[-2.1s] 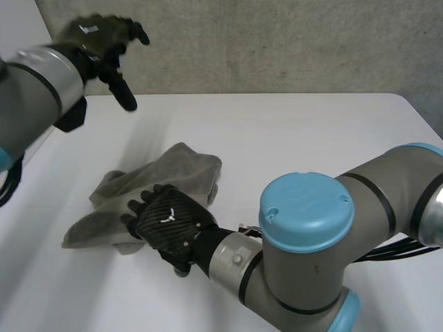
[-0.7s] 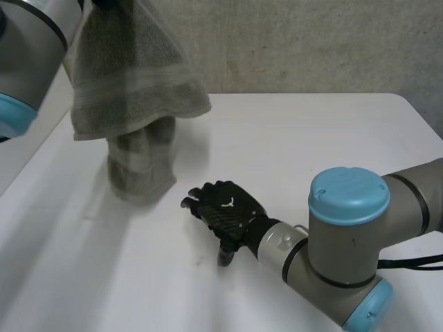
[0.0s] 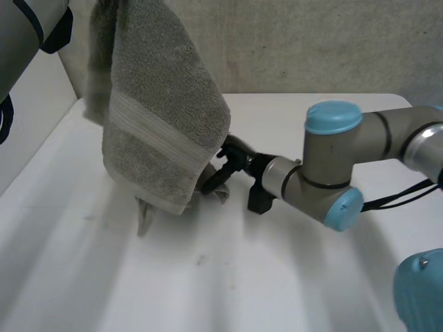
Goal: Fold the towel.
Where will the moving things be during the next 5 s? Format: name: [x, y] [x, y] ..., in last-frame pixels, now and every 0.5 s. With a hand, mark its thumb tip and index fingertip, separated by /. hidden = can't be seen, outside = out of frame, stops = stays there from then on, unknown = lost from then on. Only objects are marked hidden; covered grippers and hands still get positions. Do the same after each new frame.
gray towel: [158, 114] [177, 132] [204, 162] [215, 180] [230, 178] [244, 176] [248, 176] [246, 154] [235, 162] [218, 131] [215, 98]
left robot hand: outside [126, 43]/[137, 32] [140, 108]/[150, 95] [170, 153]/[177, 134] [196, 190]/[204, 155] [223, 228]/[230, 175] [223, 204]/[230, 176] [163, 139]/[172, 119] [134, 116]/[143, 99] [131, 90]/[141, 76] [123, 95]/[133, 76]
right robot hand: [205, 191]/[199, 159] [212, 186]/[202, 170] [275, 161]/[262, 143] [289, 176]/[270, 154] [306, 159]/[286, 136] [323, 142]/[302, 117] [328, 140]/[306, 113] [345, 110]/[320, 80] [330, 110]/[307, 86] [304, 91]/[287, 74] [307, 102]/[287, 81]

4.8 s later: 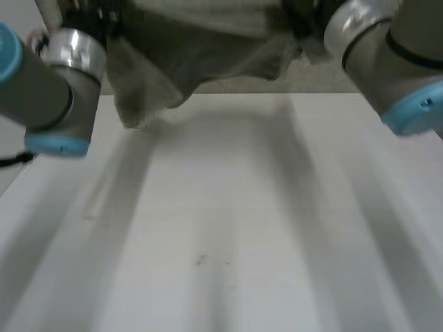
gray towel: [204, 48] [232, 173] [241, 170] [251, 167] [249, 179] [245, 196] [242, 207] [239, 197] stops
left robot hand: [112, 29]/[122, 14] [141, 193]/[150, 168] [143, 197]/[155, 169] [146, 202]/[160, 171] [134, 201]/[149, 172] [117, 200]/[133, 174] [109, 193]/[124, 171] [134, 165]/[143, 150] [126, 171]/[137, 142] [118, 176]/[131, 135] [112, 181]/[126, 129]
right robot hand: [303, 35]/[287, 14] [311, 204]/[287, 181] [330, 184]/[311, 161] [349, 163]/[335, 140] [358, 177]/[342, 156] [365, 199]/[346, 180] [365, 211]/[343, 194] [336, 181]/[320, 167] [346, 194]/[329, 175] [357, 206]/[338, 183] [365, 216]/[345, 190]

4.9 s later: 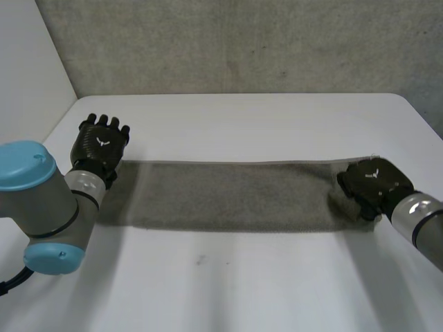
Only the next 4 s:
gray towel: [237, 196] [256, 197] [275, 198] [294, 199] [273, 200] [252, 202] [245, 202] [243, 202] [241, 201]
left robot hand: [112, 181]/[126, 129] [112, 182]/[126, 130] [112, 183]/[126, 132] [112, 185]/[126, 133] [111, 179]/[124, 127] [110, 174]/[123, 120] [144, 192]/[159, 135] [158, 193]/[172, 130] [141, 172]/[152, 105]
right robot hand: [365, 216]/[345, 190] outside outside outside outside [172, 235]/[150, 217] [256, 230]/[234, 205] [311, 208]/[292, 181] [301, 182]/[285, 161]

